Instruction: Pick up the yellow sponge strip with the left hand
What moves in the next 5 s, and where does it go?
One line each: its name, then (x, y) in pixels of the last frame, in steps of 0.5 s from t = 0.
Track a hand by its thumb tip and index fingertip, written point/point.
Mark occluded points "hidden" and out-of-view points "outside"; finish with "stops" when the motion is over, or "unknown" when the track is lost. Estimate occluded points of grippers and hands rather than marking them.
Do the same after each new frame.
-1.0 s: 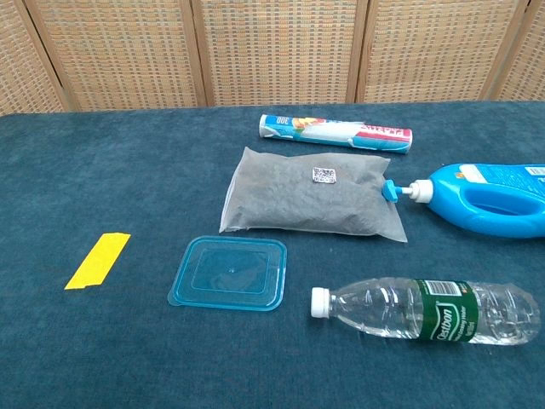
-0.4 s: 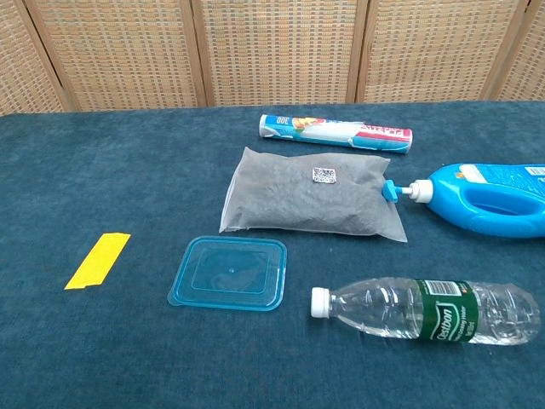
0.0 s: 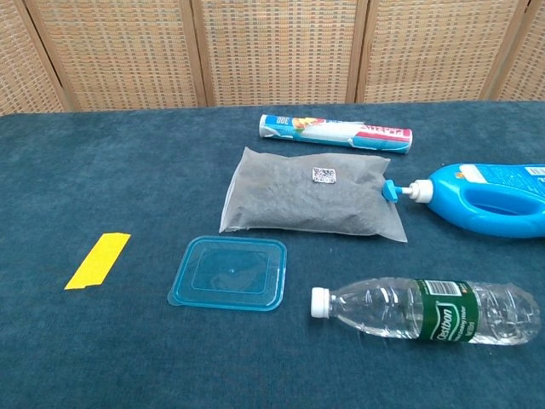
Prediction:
left robot hand: outside (31, 279)/(62, 176) (72, 285)/(103, 197) (88, 288)/(118, 205) (93, 280)/(122, 204) (81, 232)/(116, 190) (76, 253)/(98, 222) (78, 272)/(91, 243) (85, 278)/(92, 256) (89, 276)/(90, 268) (88, 268)/(87, 263)

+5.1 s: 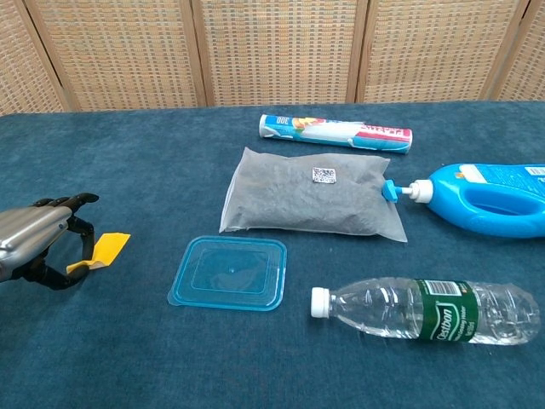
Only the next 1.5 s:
yellow strip: (103, 252) (104, 236) (112, 183) (121, 151)
left robot hand: (88, 267)/(87, 262) (100, 226)/(100, 222) (100, 166)/(98, 161) (95, 143)/(91, 130)

